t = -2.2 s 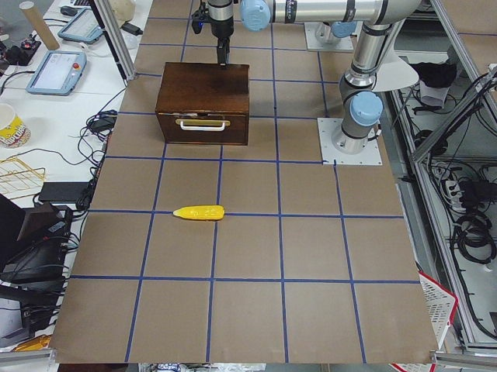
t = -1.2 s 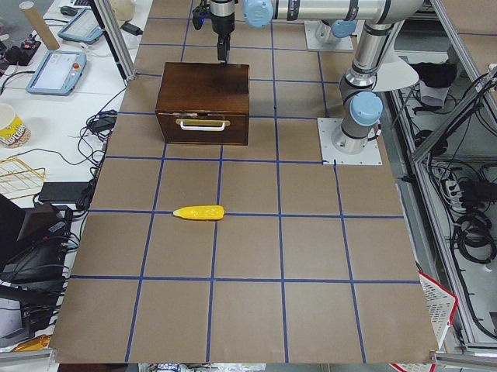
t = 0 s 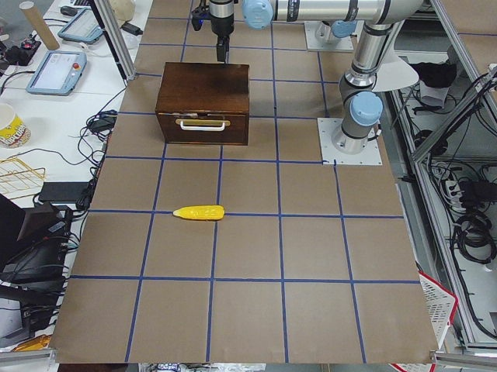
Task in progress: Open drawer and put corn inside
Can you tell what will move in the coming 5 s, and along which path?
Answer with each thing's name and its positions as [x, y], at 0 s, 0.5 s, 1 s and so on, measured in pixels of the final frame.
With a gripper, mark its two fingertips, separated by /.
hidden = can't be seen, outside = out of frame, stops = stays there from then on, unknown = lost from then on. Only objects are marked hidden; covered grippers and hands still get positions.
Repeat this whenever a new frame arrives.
robot's left gripper: [224, 68]/[227, 53] [223, 70]/[226, 55] [221, 70]/[225, 55] [220, 69]/[224, 53] [217, 78]/[219, 61] [211, 97]/[212, 79] [208, 115]/[211, 96] [203, 124]/[207, 104] [202, 132]/[205, 111] [200, 141]/[203, 119] [195, 145]/[199, 123]

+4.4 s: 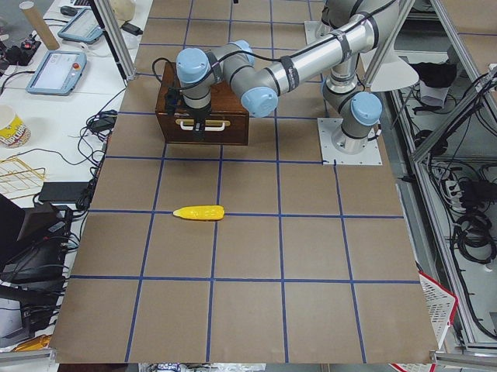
robot's left gripper: [200, 140]/[203, 119] [196, 145]/[199, 123] [199, 146]/[202, 124] [203, 146]/[206, 125] [205, 148]/[207, 127] [206, 149]/[208, 128] [206, 150]/[208, 129] [205, 151]/[207, 130] [206, 157]/[207, 135] [206, 160]/[207, 138] [203, 163]/[205, 141]

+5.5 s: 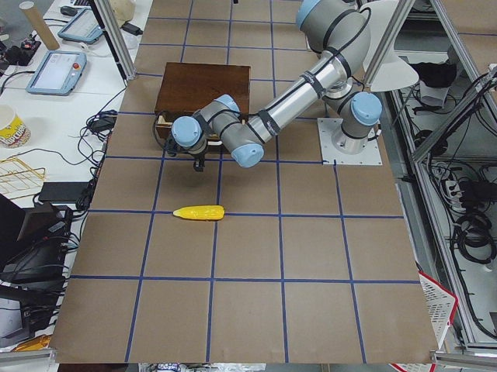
robot's left gripper: [203, 165]/[204, 143] [201, 169]/[203, 147] [202, 171]/[203, 149] [203, 175]/[204, 153] [203, 177]/[205, 155] [203, 179]/[205, 157] [203, 180]/[205, 158] [201, 179]/[204, 157] [196, 191]/[199, 168] [197, 212]/[198, 190] [198, 221]/[198, 199]

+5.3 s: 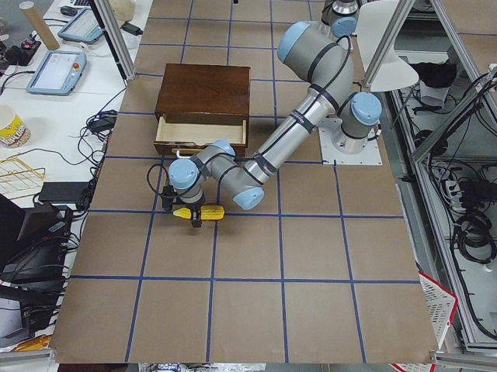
yellow corn cob: [200, 212] [200, 213] [197, 208] [188, 193] [182, 160] [180, 130] [185, 131] [190, 132] [193, 133] stops
robot's left gripper: [199, 222]/[198, 200] [199, 221]/[198, 202] [197, 217]/[197, 207] [188, 200]/[189, 195] [179, 163]/[180, 157] [177, 129]/[179, 123] [184, 126]/[185, 121] [190, 130]/[191, 125] [193, 136]/[193, 131] [192, 141]/[194, 124] [191, 137]/[194, 116]

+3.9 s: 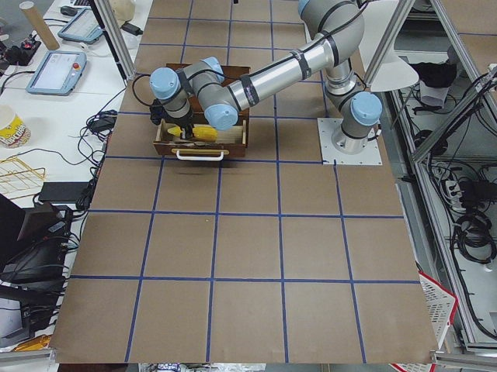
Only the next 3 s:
robot's left gripper: [193, 135]/[193, 130] [192, 140]/[194, 126] [191, 139]/[194, 118] [193, 124]/[197, 105] [199, 88]/[205, 71] [217, 73]/[222, 57] [226, 72]/[230, 56]

